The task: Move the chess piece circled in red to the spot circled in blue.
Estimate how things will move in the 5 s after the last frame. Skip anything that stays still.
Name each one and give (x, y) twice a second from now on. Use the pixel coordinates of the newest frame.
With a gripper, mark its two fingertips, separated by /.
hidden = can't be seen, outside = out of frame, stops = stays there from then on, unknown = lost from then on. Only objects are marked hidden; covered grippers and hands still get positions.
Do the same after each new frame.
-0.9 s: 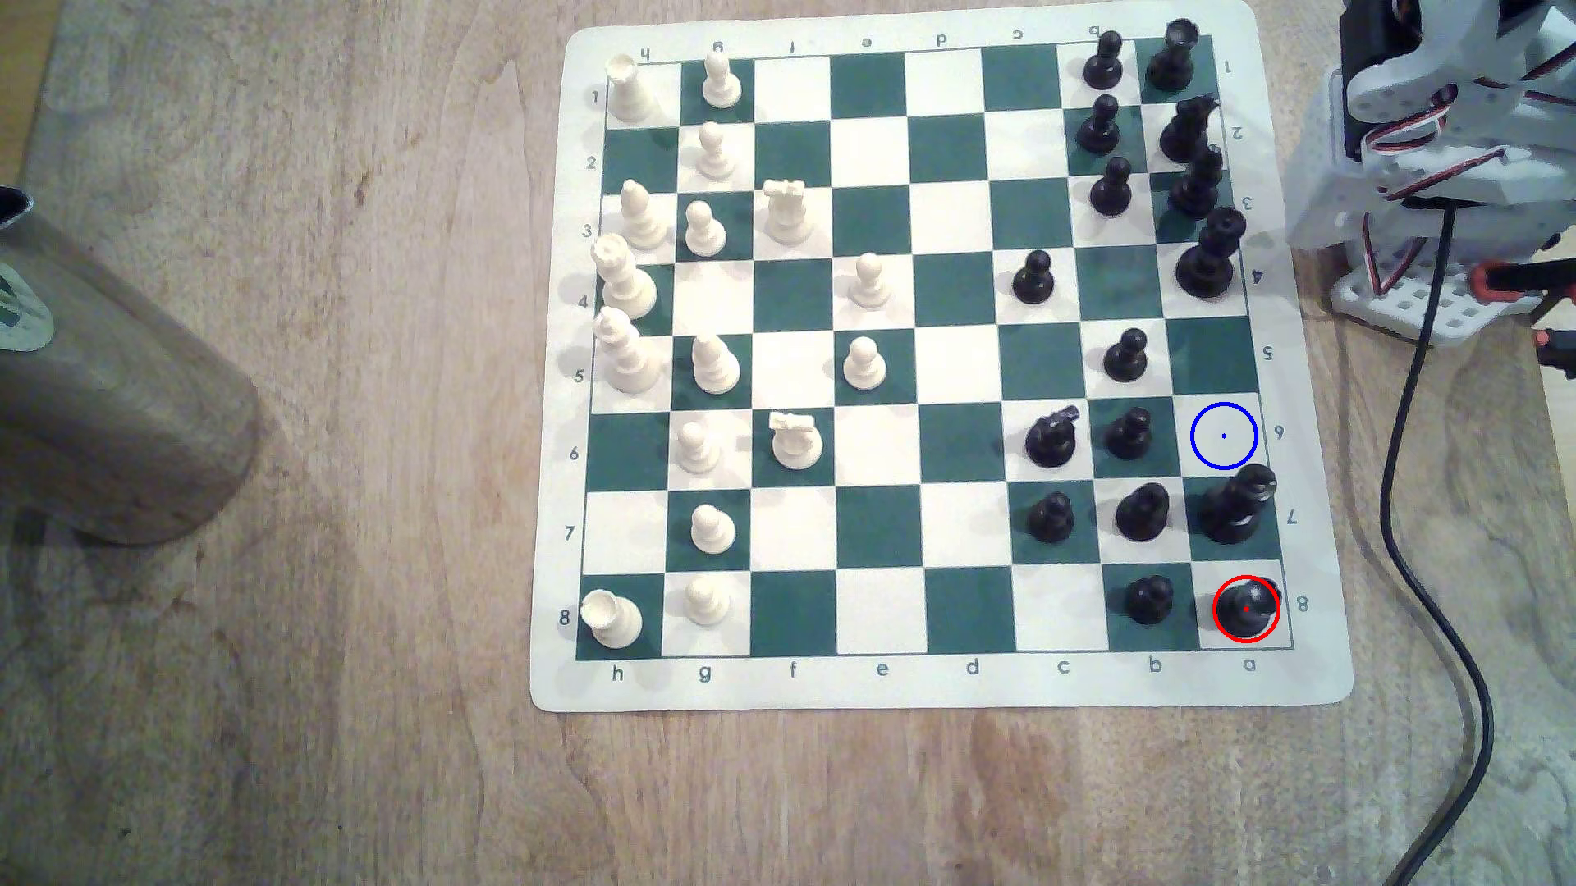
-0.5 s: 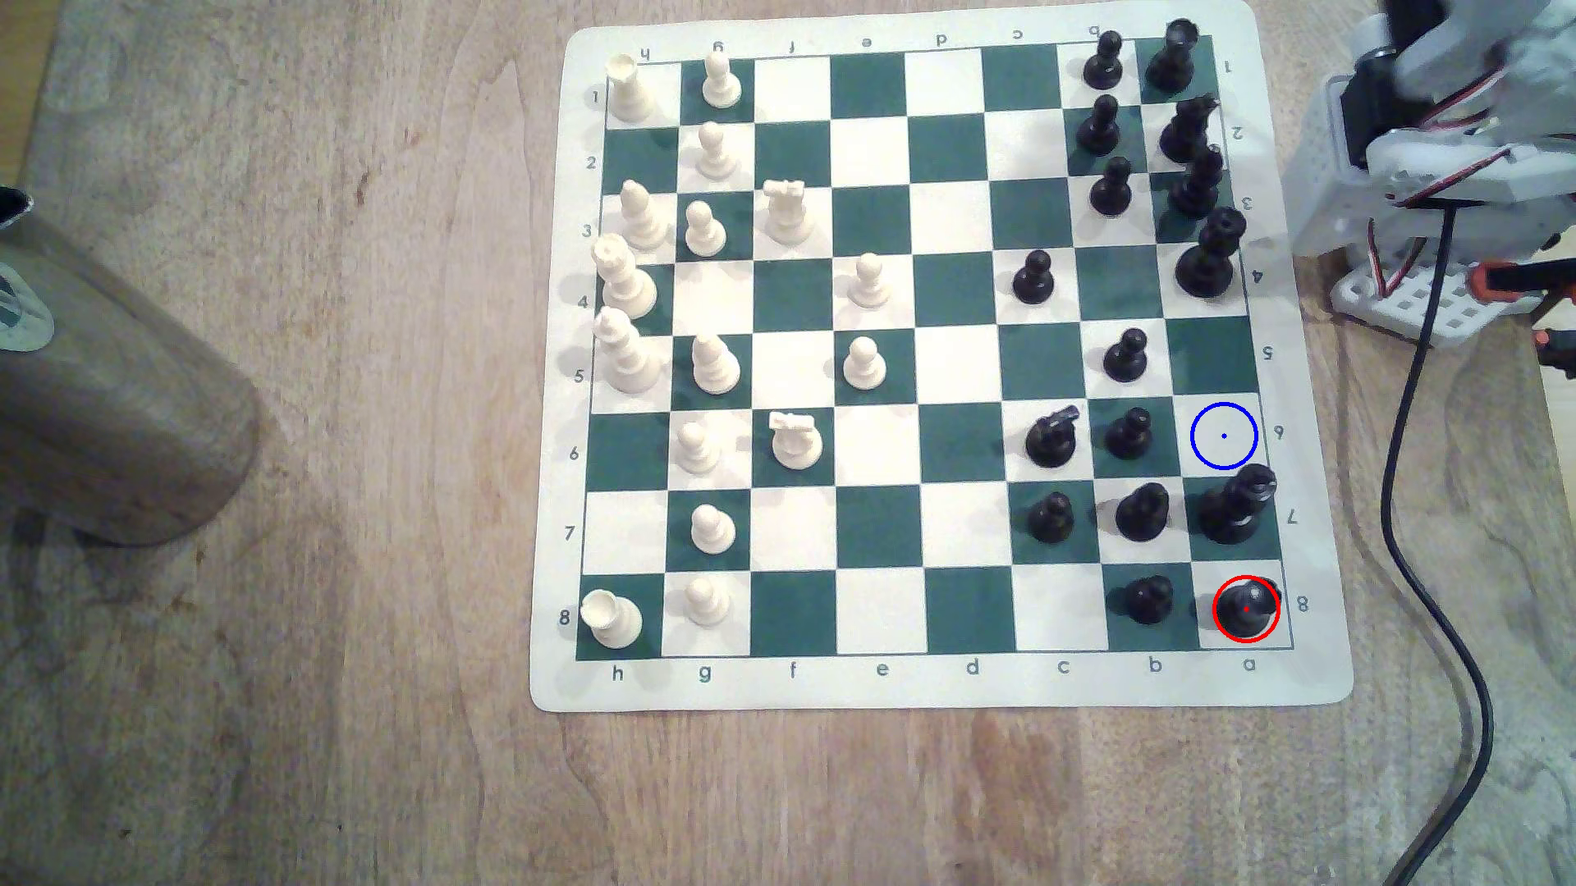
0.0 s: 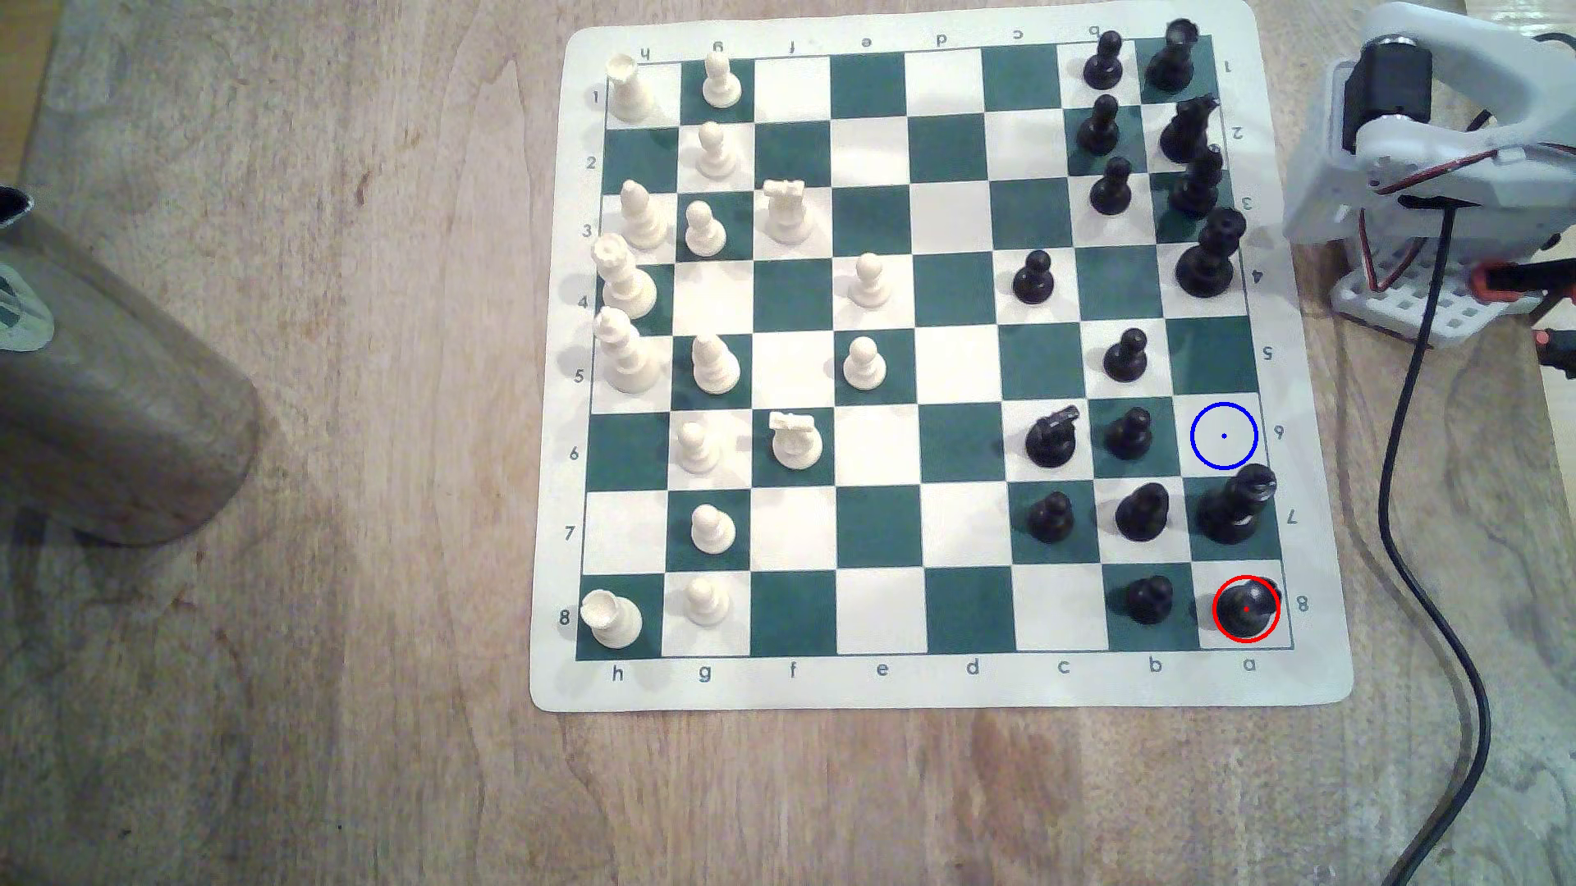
gripper: outside (1178, 196)/(1165, 179) (1275, 457)/(1232, 436) (1297, 517)/(1257, 499) (1281, 571)/(1241, 554) (1272, 602)/(1234, 585) (1278, 613)/(1246, 599) (1277, 631)/(1246, 618) (1274, 636)/(1248, 625) (1271, 615)/(1250, 606) (1286, 554)/(1262, 542)

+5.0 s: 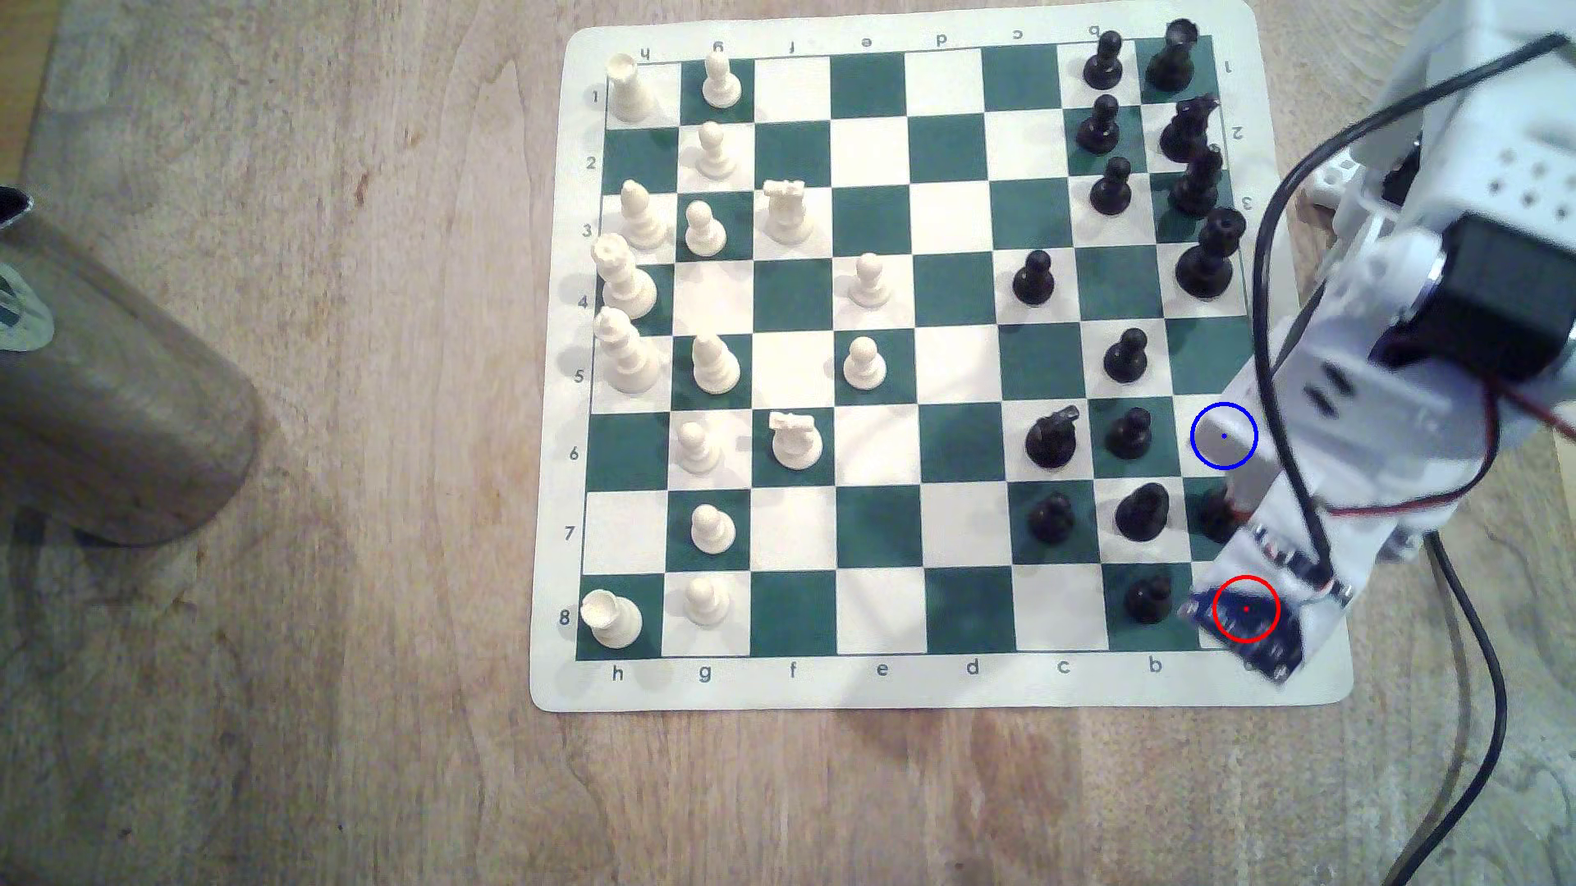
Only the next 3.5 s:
gripper: (1286, 554)/(1262, 542) (1283, 441)/(1261, 428) (1276, 428)/(1256, 416) (1270, 457)/(1250, 446) (1255, 452)/(1236, 440) (1235, 457)/(1217, 445) (1239, 453)/(1209, 434) (1256, 418)/(1222, 395)

